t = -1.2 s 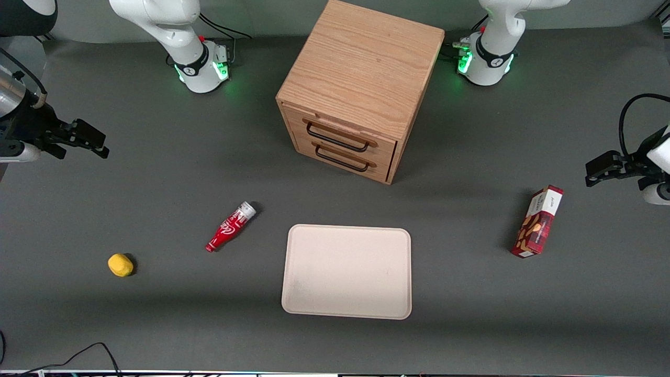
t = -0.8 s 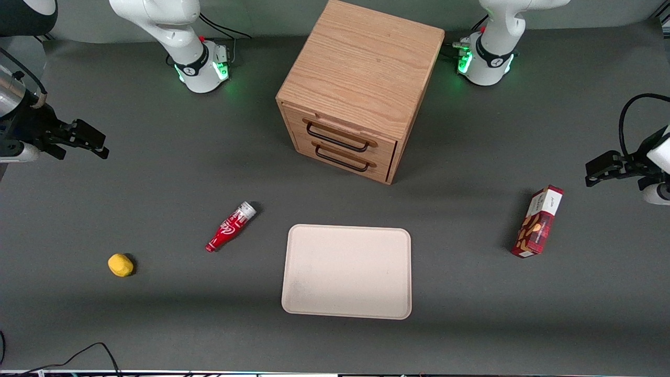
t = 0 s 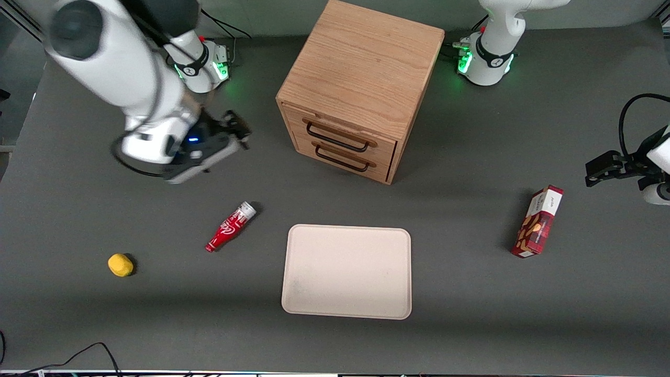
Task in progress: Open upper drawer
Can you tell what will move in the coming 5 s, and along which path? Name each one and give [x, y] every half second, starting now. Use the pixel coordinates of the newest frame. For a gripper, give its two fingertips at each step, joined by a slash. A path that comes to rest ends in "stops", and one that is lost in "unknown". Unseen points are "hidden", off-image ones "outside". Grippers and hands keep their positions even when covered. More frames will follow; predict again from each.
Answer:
upper wooden drawer with black handle: [357, 90] [357, 90] [357, 90] [354, 97] [344, 120] [334, 145] [326, 163] [322, 172] stops
gripper: [210, 168]/[245, 147] [299, 165]/[321, 137] [319, 162]/[336, 133] [323, 176]/[339, 147] [305, 204]/[320, 174] [288, 241]/[305, 210] [275, 259]/[294, 228] [272, 263]/[292, 232] [274, 265]/[296, 233] [239, 262]/[270, 232] [124, 214]/[161, 203]

